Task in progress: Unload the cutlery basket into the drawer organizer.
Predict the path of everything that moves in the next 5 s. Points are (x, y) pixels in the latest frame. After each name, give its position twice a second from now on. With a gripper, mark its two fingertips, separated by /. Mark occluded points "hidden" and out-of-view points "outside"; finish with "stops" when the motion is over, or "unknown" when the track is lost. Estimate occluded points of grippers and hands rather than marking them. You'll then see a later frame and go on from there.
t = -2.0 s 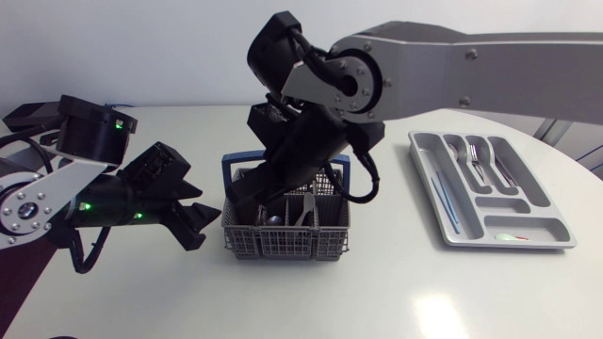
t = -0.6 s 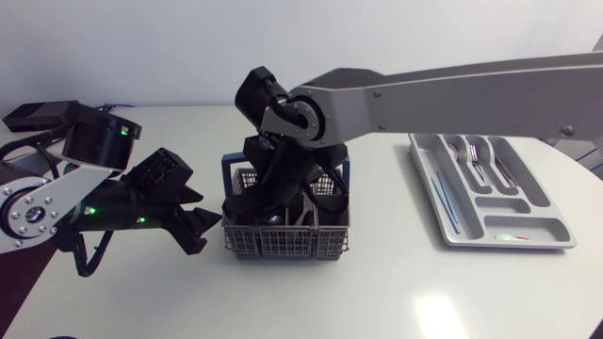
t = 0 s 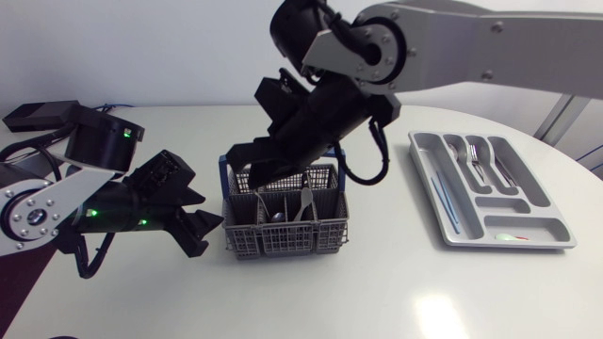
small metal spoon: (259, 200) (293, 169) (447, 193) (519, 209) (542, 222) (533, 231) (524, 233) stops
robot's left gripper: (205, 199)/(224, 221) (210, 202)/(229, 226) (224, 192)/(243, 218) (232, 193)/(250, 220) (238, 191)/(257, 218) (243, 195)/(262, 222) (247, 194)/(265, 222) (287, 183)/(292, 219) (318, 189)/(312, 216) (315, 184)/(306, 202) (310, 191)/(309, 194)
robot's right gripper: (250, 188)/(250, 188) (287, 142)/(287, 142) (456, 178)/(456, 178) (526, 207)/(526, 207) (536, 213)/(536, 213) (524, 224)/(528, 222) (517, 226)/(540, 212) (486, 237)/(511, 213) (471, 247)/(495, 219) (467, 252)/(491, 224) (467, 254)/(491, 226)

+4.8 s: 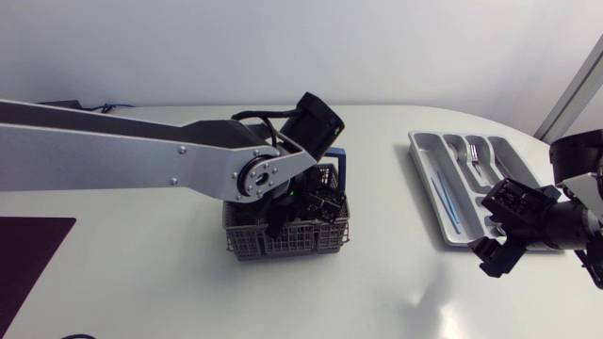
white plastic spoon: hidden hidden hidden (348, 195) (356, 196) (362, 198) (362, 200) (360, 204) (400, 210) (455, 219) (508, 223)
robot's left gripper: (313, 189)/(309, 196) (306, 194)/(306, 195) (295, 169)/(295, 169) (331, 169)/(331, 169) (341, 176)/(341, 176) (341, 178)/(341, 178) (340, 181)/(340, 181) (336, 173)/(345, 179) (292, 118)/(316, 129) (264, 133)/(289, 151) (256, 154)/(279, 174)
robot's right gripper: (467, 249)/(491, 222) (470, 251)/(496, 223) (462, 247)/(489, 215) (415, 232)/(442, 195) (361, 218)/(389, 178) (349, 210)/(362, 191) (352, 201)/(354, 198) (352, 205)/(354, 202) (369, 218)/(370, 215) (439, 226)/(440, 223) (495, 224)/(496, 222)

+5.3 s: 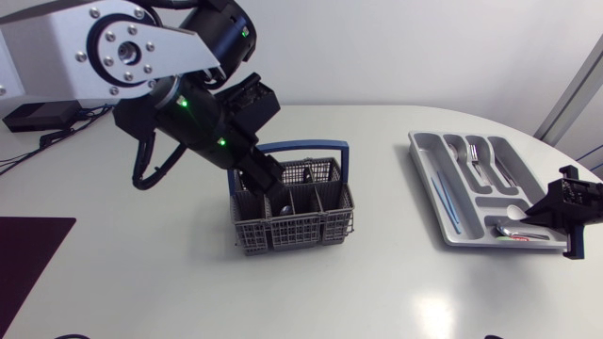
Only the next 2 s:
white plastic spoon: (534, 218) (536, 226) (524, 232) (514, 236) (514, 236)
robot's left gripper: (259, 165)/(281, 187) (257, 169)/(278, 195) (260, 177)/(279, 205) (272, 184)/(289, 212) (272, 194)/(288, 211)
robot's right gripper: (518, 223)/(518, 221) (522, 230)/(522, 227) (521, 234)/(521, 220) (500, 230)/(505, 208) (479, 231)/(488, 206)

